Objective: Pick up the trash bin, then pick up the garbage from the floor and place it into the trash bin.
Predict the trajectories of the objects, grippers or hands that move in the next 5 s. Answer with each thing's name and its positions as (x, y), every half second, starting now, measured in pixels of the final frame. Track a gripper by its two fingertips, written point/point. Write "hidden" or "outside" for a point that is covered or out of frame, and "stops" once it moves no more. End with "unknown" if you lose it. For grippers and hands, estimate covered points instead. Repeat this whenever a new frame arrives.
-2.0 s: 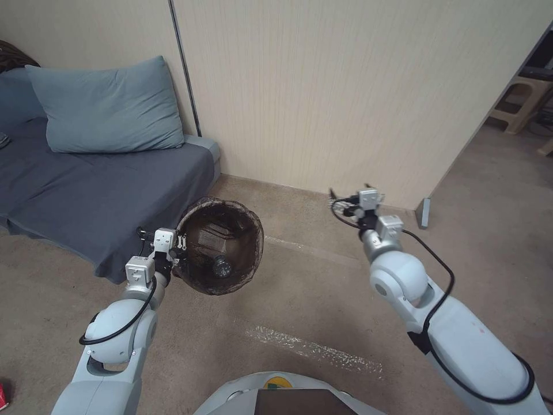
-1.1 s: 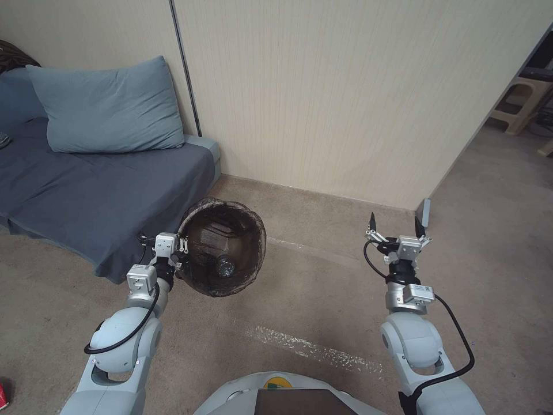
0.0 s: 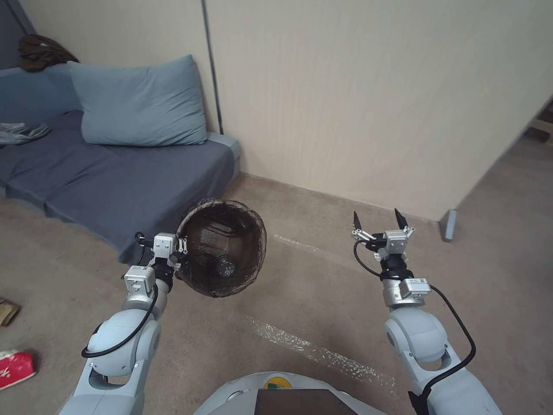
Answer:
brown paper bag: (3, 310) (70, 256) (130, 225) (185, 205) (237, 193) (282, 192) (303, 193) (305, 196) (308, 211) (314, 239) (319, 263)
red and white flattened paper cup: (10, 369) (72, 308) (125, 267) hidden hidden (282, 224) (285, 224) (288, 228) (290, 249) (294, 290) (297, 325)

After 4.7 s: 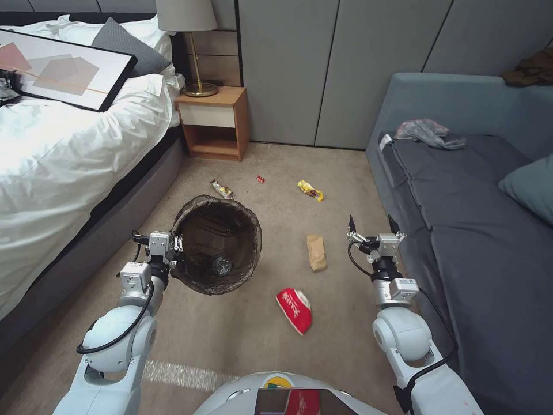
brown paper bag: (316, 252) (320, 270) (322, 280) stops
red and white flattened paper cup: (296, 310) (298, 335) (299, 350) stops
robot's right gripper: (391, 215)/(353, 214) (392, 215)/(354, 214) (387, 220)/(350, 219) (383, 218)/(346, 218) (382, 217)/(346, 218) (386, 217)/(349, 217) (382, 219)/(346, 220) (361, 232)/(330, 233) (342, 275)/(315, 277) (335, 293)/(308, 294) (337, 307)/(310, 308)

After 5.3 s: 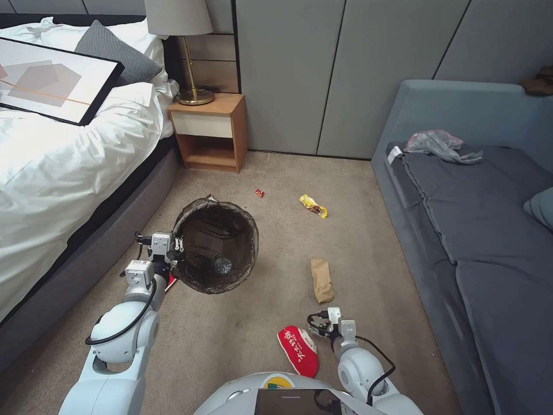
brown paper bag: (322, 280) (322, 280) (322, 280) (322, 280) (322, 280) (323, 280) (330, 267) (341, 247) (351, 226) (331, 188) (286, 172)
robot's right gripper: (337, 316)/(309, 317) (338, 310)/(311, 311) (343, 299)/(317, 299) (345, 286)/(320, 286) (338, 284)/(315, 284) (336, 288)/(318, 288) (335, 286)/(325, 286) (336, 278)/(334, 278) (353, 244)/(353, 244) (338, 198)/(337, 198) (297, 187)/(296, 187)

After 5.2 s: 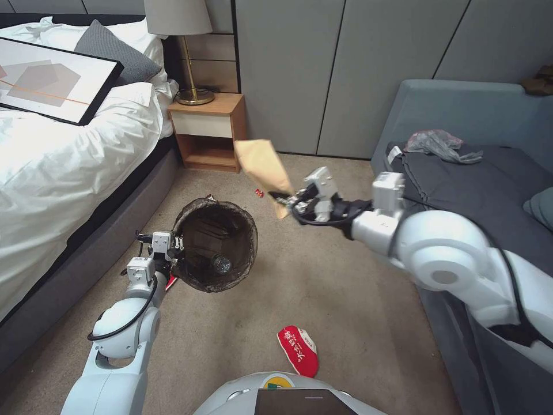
brown paper bag: (266, 174) (214, 205) (207, 228) (212, 229) (210, 227) (213, 240) (222, 245) (226, 245) (227, 246) stops
robot's right gripper: (288, 188)/(287, 189) (216, 223)/(215, 223) (217, 245)/(216, 246) (223, 239)/(223, 240) (216, 236)/(212, 238) (227, 225)/(206, 235) (240, 205)/(210, 217) (342, 142)/(309, 144) (439, 187)/(395, 185) (412, 221)/(374, 215) (407, 220)/(369, 214)

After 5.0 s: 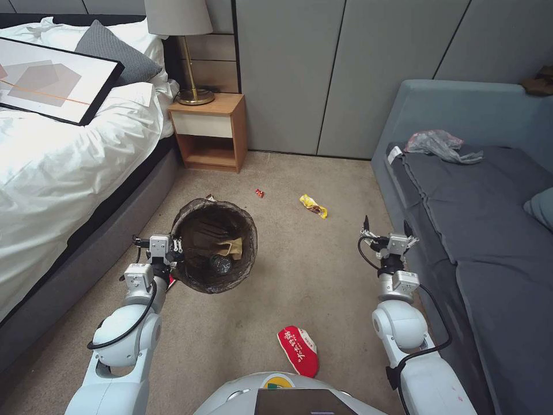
red and white flattened paper cup: (299, 350) (299, 344) (298, 331) (297, 327) (297, 327) (297, 327) (297, 327) (297, 327) (302, 325) (307, 324) (309, 303)
robot's right gripper: (407, 220)/(369, 214) (405, 220)/(368, 215) (406, 218)/(368, 213) (405, 218)/(367, 212) (358, 211)/(327, 214) (305, 253)/(280, 261) (304, 285)/(280, 293) (302, 303)/(278, 312) (301, 310)/(277, 318) (310, 325)/(298, 329) (305, 317)/(304, 317)

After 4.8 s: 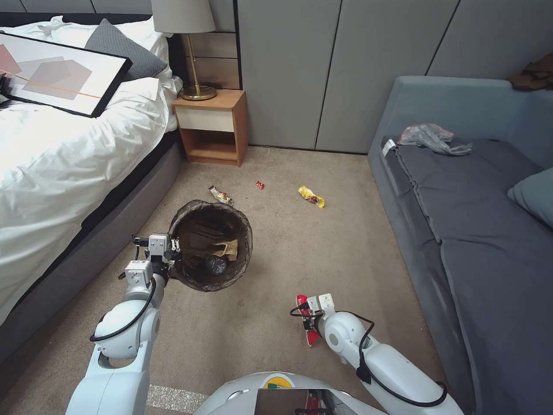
red and white flattened paper cup: (308, 321) (309, 276) (289, 201) (228, 195) (222, 221) (228, 240) (216, 244) (215, 243) (207, 246) (201, 249) (202, 249)
robot's right gripper: (309, 324)/(306, 325) (307, 281)/(306, 281) (294, 205)/(293, 205) (221, 187)/(221, 188) (216, 228)/(215, 229) (222, 234)/(221, 235) (218, 241)/(217, 241) (207, 241)/(204, 243) (224, 230)/(206, 240) (235, 205)/(206, 217) (336, 134)/(302, 140)

